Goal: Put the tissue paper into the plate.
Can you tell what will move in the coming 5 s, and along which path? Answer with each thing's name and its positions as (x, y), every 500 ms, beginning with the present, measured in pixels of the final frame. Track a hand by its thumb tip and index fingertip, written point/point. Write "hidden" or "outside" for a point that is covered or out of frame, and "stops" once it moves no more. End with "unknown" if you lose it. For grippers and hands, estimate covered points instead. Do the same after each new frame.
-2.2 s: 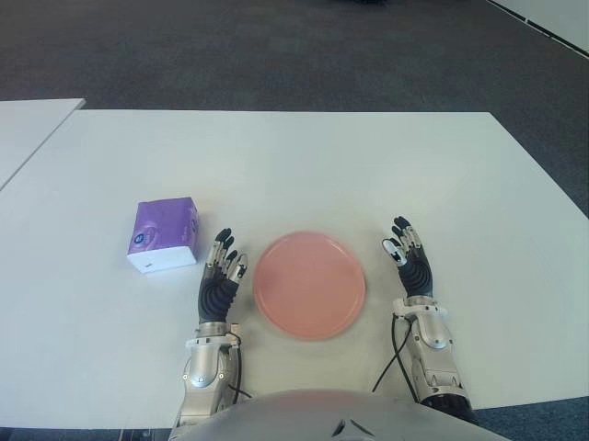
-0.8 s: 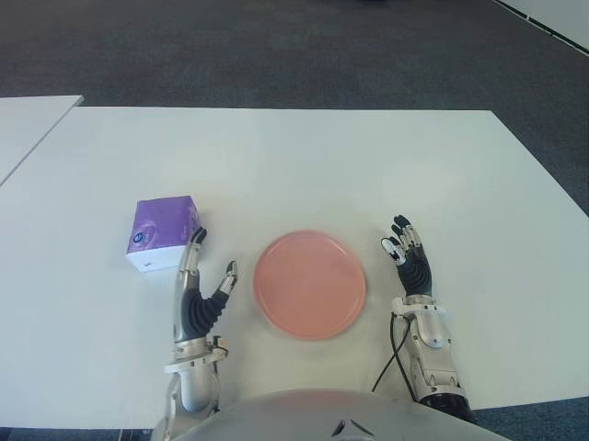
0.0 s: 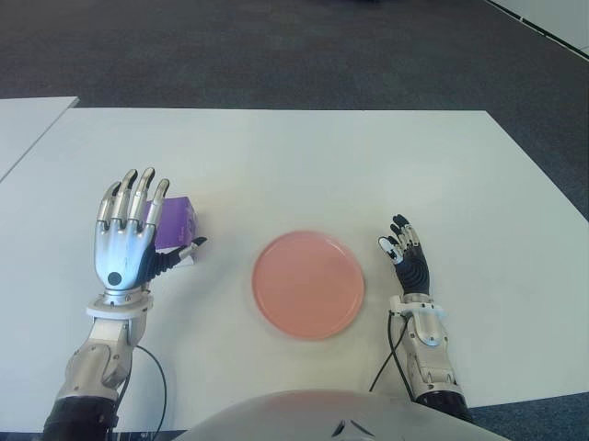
purple tissue pack: (164, 233) (164, 233) (164, 233) (164, 231) (165, 231) (164, 230) (163, 230) (162, 229) (160, 226) (157, 222) (154, 218)
left robot hand: (205, 240)/(167, 180) (210, 226)/(174, 167) (217, 219)/(185, 162) (223, 218)/(195, 164) (227, 218)/(199, 164) (226, 222)/(199, 169) (221, 227)/(195, 176) (216, 233)/(190, 183) (210, 232)/(183, 183) (205, 228)/(179, 179) (201, 226)/(176, 176)

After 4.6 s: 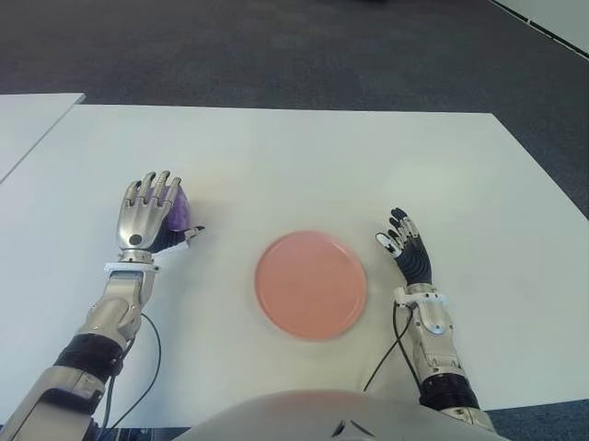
purple tissue pack: (156, 221) (154, 218) (154, 217) (154, 217) (153, 213) (150, 208) (147, 212) (145, 214) (143, 216) (142, 218) (140, 220)
left robot hand: (204, 228)/(179, 178) (201, 225)/(176, 175) (205, 226)/(180, 179) (209, 224)/(182, 182) (210, 215)/(179, 179) (206, 208)/(175, 173) (202, 214)/(175, 183) (195, 214)/(174, 186) (189, 214)/(174, 189) (184, 215)/(174, 192) (186, 216)/(174, 193)
right robot hand: (376, 234)/(396, 209) (380, 236)/(397, 209) (385, 238)/(399, 210) (391, 240)/(404, 211) (400, 240)/(413, 213) (407, 238)/(421, 212) (423, 237)/(435, 213) (424, 239)/(437, 214) (424, 241)/(438, 216) (425, 242)/(440, 217) (428, 241)/(445, 215)

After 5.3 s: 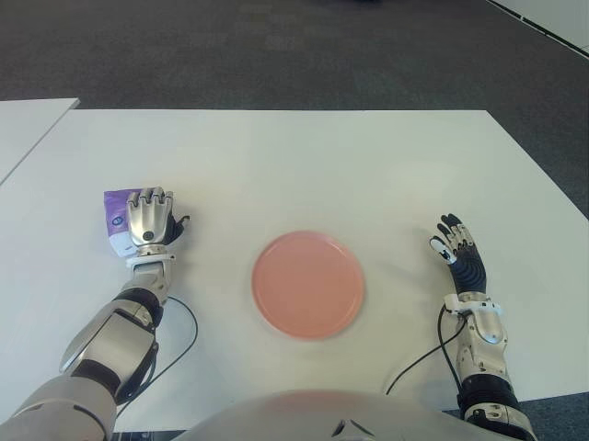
purple tissue pack: (138, 222) (137, 223) (151, 221) (197, 217) (260, 216) (265, 224) (260, 227) (255, 226) stops
left robot hand: (189, 217)/(171, 193) (191, 218)/(169, 192) (204, 214)/(181, 189) (245, 214)/(224, 186) (299, 222)/(282, 188) (309, 230)/(293, 196) (307, 234)/(292, 200) (304, 233)/(288, 200) (303, 233)/(288, 200) (301, 231)/(286, 197) (305, 220)/(289, 184)
right robot hand: (431, 240)/(449, 214) (433, 236)/(454, 213) (437, 232)/(459, 212) (438, 227)/(461, 210) (434, 224)/(460, 209) (433, 223)/(458, 207) (429, 221)/(453, 206) (425, 220)/(449, 206) (423, 220)/(448, 206) stops

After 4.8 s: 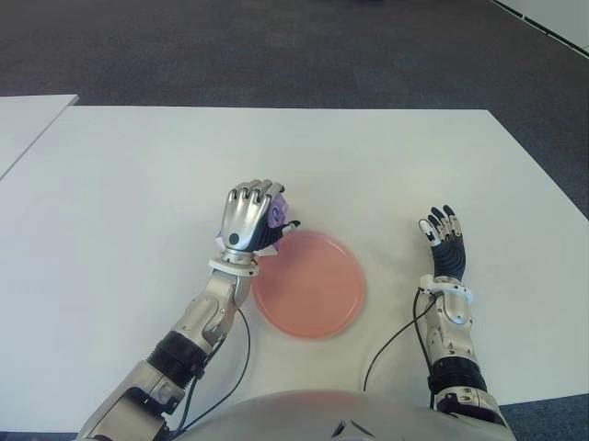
left robot hand: (299, 223)/(283, 188) (313, 216)/(296, 177) (320, 221)/(306, 180) (322, 224)/(309, 183) (310, 223)/(292, 170) (286, 208)/(259, 154) (282, 208)/(255, 156) (279, 208)/(251, 157) (278, 209)/(250, 160) (281, 209)/(252, 161) (286, 205)/(254, 154)
right robot hand: (421, 220)/(445, 206) (418, 220)/(444, 207) (410, 221)/(436, 207) (409, 220)/(435, 205) stops

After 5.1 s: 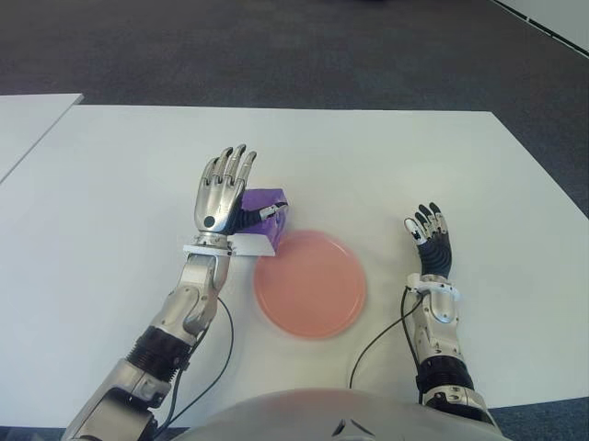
left robot hand: (287, 204)/(255, 152) (290, 209)/(260, 157) (290, 212)/(260, 162) (290, 215)/(260, 166) (290, 219)/(261, 171) (290, 222)/(261, 175) (290, 225)/(261, 180) (291, 224)/(262, 179) (292, 223)/(263, 181) (293, 224)/(267, 186) (294, 226)/(271, 190)

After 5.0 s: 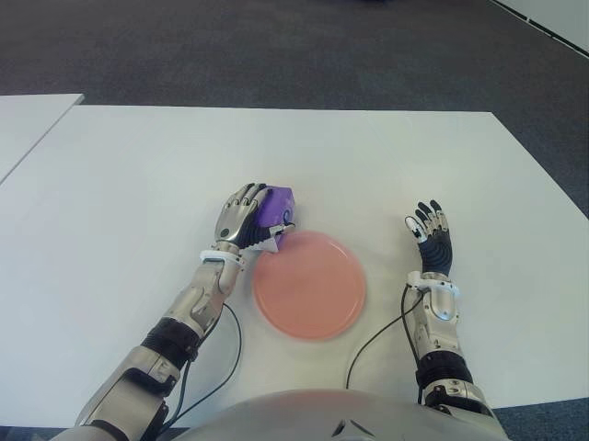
pink plate: (309, 285) (307, 286) (303, 288) (299, 285) (301, 289) (303, 291) stops
left robot hand: (294, 226)/(271, 190) (294, 224)/(271, 184) (296, 222)/(274, 181) (298, 226)/(279, 189) (296, 221)/(275, 191) (292, 218)/(270, 195) (290, 219)/(267, 196) stops
right robot hand: (406, 218)/(432, 200) (407, 218)/(431, 200) (409, 217)/(432, 202) (408, 222)/(433, 206) (406, 224)/(433, 208) (405, 225)/(434, 208) (406, 227)/(434, 208) stops

